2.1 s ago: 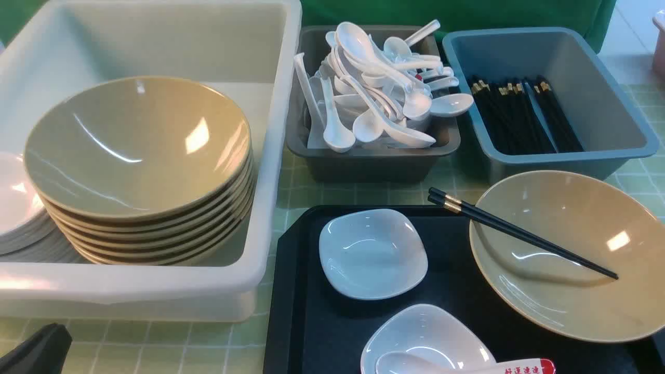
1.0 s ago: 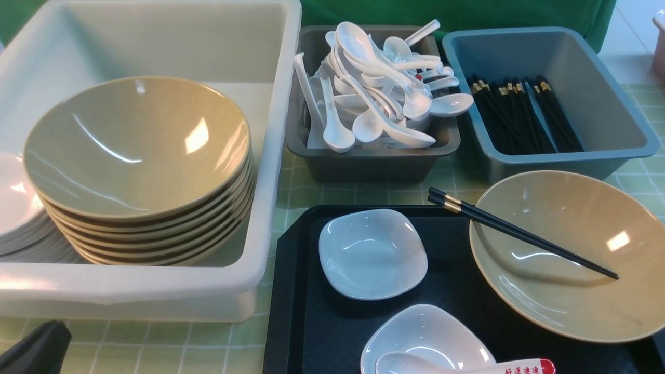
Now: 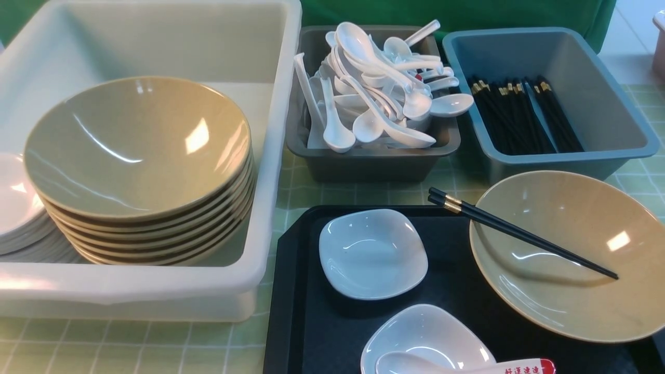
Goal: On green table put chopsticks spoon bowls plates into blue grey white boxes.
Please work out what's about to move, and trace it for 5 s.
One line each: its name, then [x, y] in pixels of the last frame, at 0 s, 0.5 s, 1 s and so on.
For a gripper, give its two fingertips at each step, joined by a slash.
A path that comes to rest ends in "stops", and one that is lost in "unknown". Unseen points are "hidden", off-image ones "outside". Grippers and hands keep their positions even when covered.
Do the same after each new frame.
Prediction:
black chopsticks with gold bands: [523, 233] [523, 233] [523, 233] [523, 233] [518, 218] [553, 89] [536, 87] [510, 115] stops
robot's left gripper: outside outside [313, 138]/[313, 138] [346, 150]/[346, 150] [349, 158]/[349, 158] [349, 152]/[349, 152] [349, 147]/[349, 147] [352, 163]/[352, 163] [274, 197]/[274, 197] [220, 246]/[220, 246] [223, 232]/[223, 232]
robot's right gripper: outside outside [588, 195]/[601, 178] [523, 232]/[530, 199] [513, 216]/[516, 206] [533, 41]/[542, 36] [537, 54]/[545, 54] [533, 45]/[555, 38] [473, 116]/[478, 88] [467, 362]/[465, 327] outside/[449, 344]

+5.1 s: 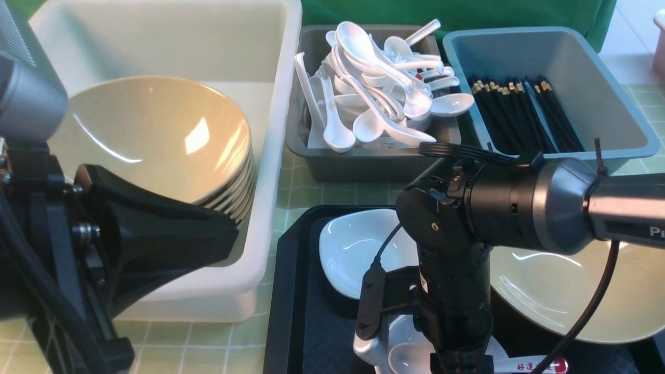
white spoon with red markings: [475, 364] [462, 345] [454, 263] [415, 122] [384, 56] [378, 62] [375, 64] [375, 64] [375, 64] hidden hidden
large beige bowl: [576, 256] [576, 256] [576, 256] [576, 256] [576, 256] [576, 256] [576, 256] [576, 256] [576, 256] [566, 241] [550, 216]
robot's left gripper: [223, 232]/[223, 232] [223, 232]/[223, 232] [224, 189]/[224, 190] [228, 144]/[228, 144] [239, 155]/[239, 155] [241, 161]/[241, 161] [258, 178]/[259, 178] [370, 203]/[371, 204] [458, 212]/[499, 219] [482, 238]/[491, 240] [452, 163]/[453, 163]
robot's right gripper: outside/[449, 345] [441, 353]/[441, 339] [433, 281]/[436, 267] [400, 73]/[410, 69] [372, 30]/[382, 30] [360, 15]/[387, 11] outside [571, 148]/[601, 119] outside outside outside

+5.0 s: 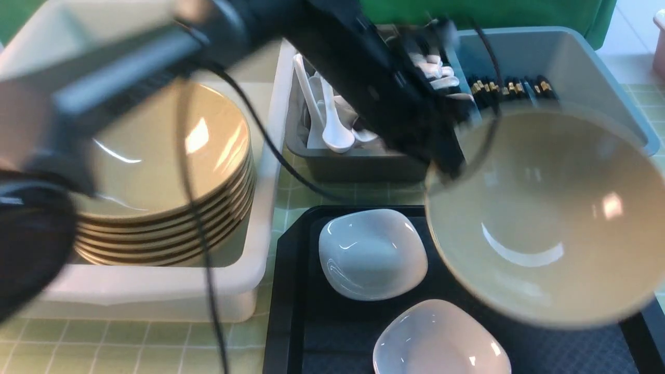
large beige bowl: [550, 216] [375, 181] [200, 146] [131, 138] stops
small white square dish: [373, 253] [373, 253] [373, 253] [373, 253] [373, 253] [372, 255] [371, 256] [369, 258] [424, 271] [516, 291] [541, 299]
robot's left gripper: [452, 163]/[453, 163] [173, 73]/[174, 72] [25, 140]/[26, 138] [39, 175]/[40, 174] outside/[23, 166] [113, 132]/[171, 137] [269, 169]/[303, 199] [269, 168]/[300, 196] [269, 168]/[300, 196] [270, 159]/[302, 186] [285, 171]/[317, 194]
robot's right gripper: outside [637, 98]/[639, 94] [556, 133]/[559, 128] [555, 133]/[558, 125] [555, 136]/[561, 125] [527, 149]/[537, 139] [431, 237]/[456, 230] [410, 240]/[429, 237] [481, 204]/[484, 204] [588, 278]/[592, 279] [585, 283]/[616, 286]

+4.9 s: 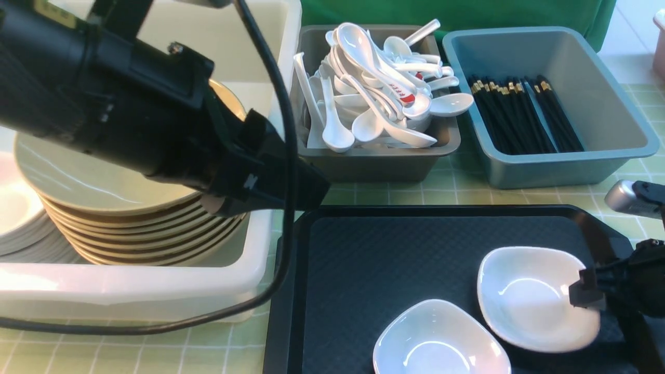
small white square dish: [538, 299] [541, 299] [540, 298] [540, 298] [539, 296] [468, 112] [99, 55] [0, 42] [0, 182] [0, 193] [0, 193]
robot's left gripper: [281, 166]/[312, 191] [329, 206]/[361, 214] [457, 242]/[494, 248] [471, 282]/[503, 286] [495, 298]/[497, 298] [442, 103]/[443, 102] [4, 66]/[6, 65] outside outside outside outside
robot's right gripper: [586, 282]/[607, 286] [606, 221]/[649, 217] [640, 192]/outside [653, 209]/outside [656, 209]/outside [629, 140]/[646, 121] [528, 100]/[530, 98] [482, 140]/[484, 137] [481, 142]/[483, 138] [481, 143]/[483, 138] [487, 160]/[490, 152]

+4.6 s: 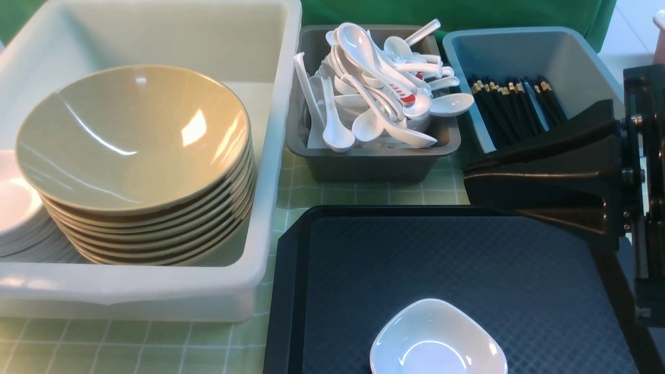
small white square dish: [439, 348] [439, 348] [439, 348] [442, 349] [406, 310] [196, 112] hidden [0, 185] stops
robot's left gripper: outside outside/[61, 55] [364, 240]/[399, 258] [389, 311]/[419, 326] [416, 328]/[417, 329] [253, 29]/[254, 29] outside outside outside outside [114, 191]/[114, 191]
robot's right gripper: [481, 144]/[483, 138] [494, 166]/[498, 158] [583, 169]/[590, 160] [600, 188]/[608, 177] [599, 185]/[608, 172] [588, 93]/[600, 80] [452, 129]/[460, 115] [424, 145]/[424, 143] [423, 137]/[424, 135] [543, 80]/[545, 79] outside

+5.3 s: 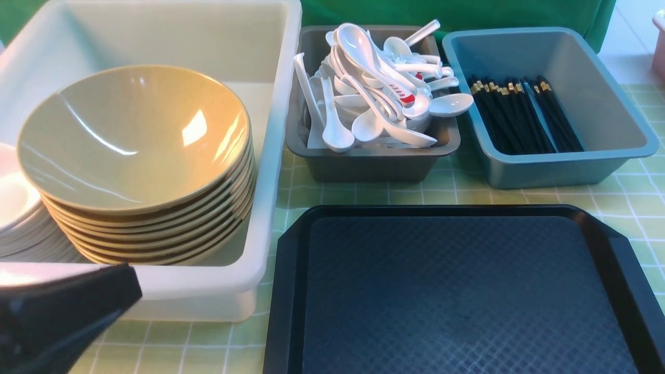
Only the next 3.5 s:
robot's left gripper: [128, 276]/[129, 276] [124, 311]/[124, 311] [14, 278]/[14, 278] [54, 337]/[54, 337] stops

